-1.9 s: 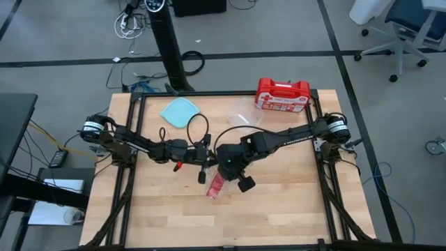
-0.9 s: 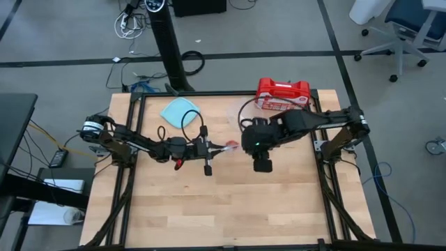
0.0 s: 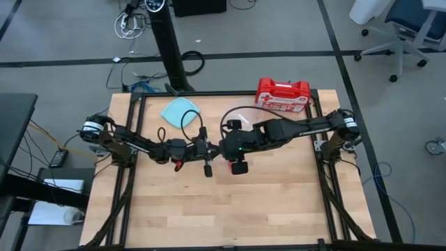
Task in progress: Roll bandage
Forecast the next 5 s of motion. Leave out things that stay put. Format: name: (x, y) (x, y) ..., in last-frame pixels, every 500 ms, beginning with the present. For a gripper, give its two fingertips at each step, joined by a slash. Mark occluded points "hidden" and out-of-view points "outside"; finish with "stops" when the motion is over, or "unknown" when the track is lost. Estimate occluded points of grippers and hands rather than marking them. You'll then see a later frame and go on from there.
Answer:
clear bag with red bandage: (229, 155) (228, 154) (226, 156) (223, 158) (220, 159) (218, 161) (219, 162) (219, 162) (220, 161) (224, 160) (227, 159)
robot's right gripper: (223, 154)/(222, 146) (225, 150)/(224, 147) (228, 149)/(227, 147) (232, 149)/(231, 148) (232, 150)/(232, 149) (231, 153)/(231, 151) (232, 155)/(232, 153) (235, 157)/(235, 155) (238, 158)/(238, 156) (245, 155)/(245, 146) (238, 156)/(237, 148)

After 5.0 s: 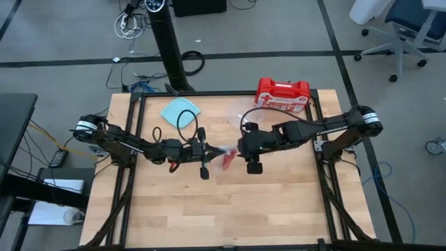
clear bag with red bandage: (227, 159) (229, 158) (229, 153) (235, 131) (240, 126) (244, 122) (244, 119) (243, 117) (243, 117) (242, 119) (242, 120)
robot's left gripper: (226, 151)/(226, 151) (226, 151)/(226, 151) (225, 143)/(226, 149) (219, 132)/(223, 140) stops
robot's right gripper: (238, 156)/(237, 148) (236, 148)/(236, 147) (236, 146)/(236, 146) (243, 125)/(243, 125) (252, 106)/(252, 106) (249, 120)/(249, 120) (251, 110)/(251, 110) (247, 115)/(248, 112) stops

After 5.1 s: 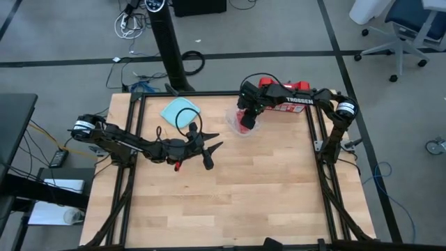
clear bag with red bandage: (242, 121) (242, 124) (242, 128) (245, 136) (246, 140) stops
clear plastic container: (243, 120) (243, 124) (243, 128) (246, 137) (247, 141) stops
robot's right gripper: (246, 115)/(247, 113) (245, 116)/(246, 114) (247, 127)/(249, 122) (253, 135)/(252, 129) (256, 138)/(255, 131) (253, 138)/(251, 131) (252, 142)/(250, 136) (250, 136)/(249, 130) (257, 137)/(256, 131) (258, 146)/(257, 140) (257, 139)/(256, 133)

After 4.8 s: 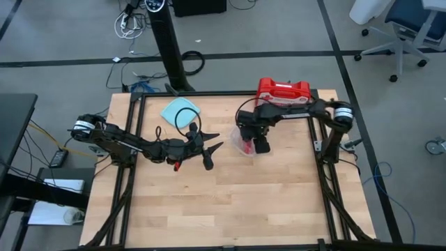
light blue lid: (180, 112) (180, 112) (180, 112) (180, 112) (180, 112) (180, 113) (182, 122) (186, 140) (189, 147) (189, 149) (193, 159)
robot's left gripper: (220, 135)/(223, 142) (219, 135)/(223, 143) (191, 120)/(196, 127) (175, 116)/(180, 120) (173, 113)/(178, 116) (171, 106)/(176, 108) (173, 119)/(178, 122) (177, 143)/(180, 148) (179, 159)/(182, 165) (179, 145)/(183, 151) (181, 159)/(183, 165)
robot's right gripper: (257, 143)/(255, 137) (254, 139)/(254, 133) (221, 148)/(221, 141) (211, 149)/(212, 142) (215, 140)/(216, 134) (216, 127)/(217, 121) (216, 126)/(217, 120) (220, 128)/(221, 122) (223, 129)/(224, 122) (224, 132)/(224, 125) (225, 133)/(225, 126)

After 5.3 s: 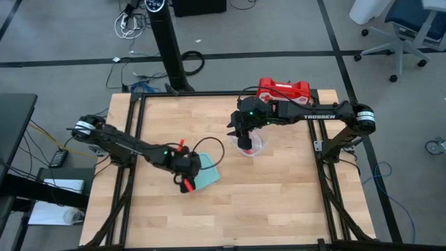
robot's left gripper: (192, 169)/(193, 176) (197, 172)/(198, 178) (180, 161)/(182, 167) (169, 159)/(171, 164) (172, 160)/(174, 167) (176, 159)/(177, 168) (179, 159)/(180, 168) (182, 163)/(182, 172) (185, 166)/(185, 174) (189, 163)/(189, 171) (189, 164)/(189, 169)
robot's right gripper: (227, 134)/(227, 128) (233, 141)/(232, 134) (218, 172)/(216, 164) (213, 181)/(212, 174) (222, 184)/(222, 176) (220, 183)/(220, 173) (218, 182)/(218, 173) (219, 181)/(219, 172) (218, 180)/(218, 172) (220, 180)/(220, 172) (224, 182)/(224, 174)

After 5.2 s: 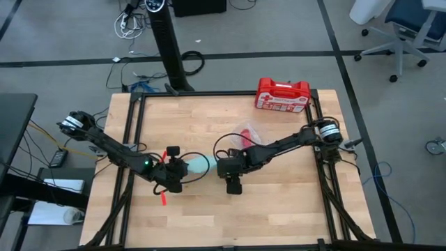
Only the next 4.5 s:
light blue lid: (199, 165) (203, 167) (206, 167) (206, 165) (216, 151) (226, 138) (236, 125) (252, 122) (253, 125) (254, 128)
robot's left gripper: (189, 164)/(189, 168) (193, 165)/(193, 168) (196, 164)/(196, 167) (199, 163)/(199, 166) (201, 158)/(202, 161) (201, 146)/(202, 151) (216, 131)/(218, 137) (228, 127)/(230, 132) stops
robot's right gripper: (226, 180)/(226, 171) (221, 173)/(220, 164) (217, 171)/(217, 162) (214, 168)/(214, 165) (214, 163)/(214, 162) (223, 145)/(223, 143) (245, 128)/(245, 127) (263, 126)/(263, 125) (261, 129)/(261, 128) (261, 132)/(261, 131)

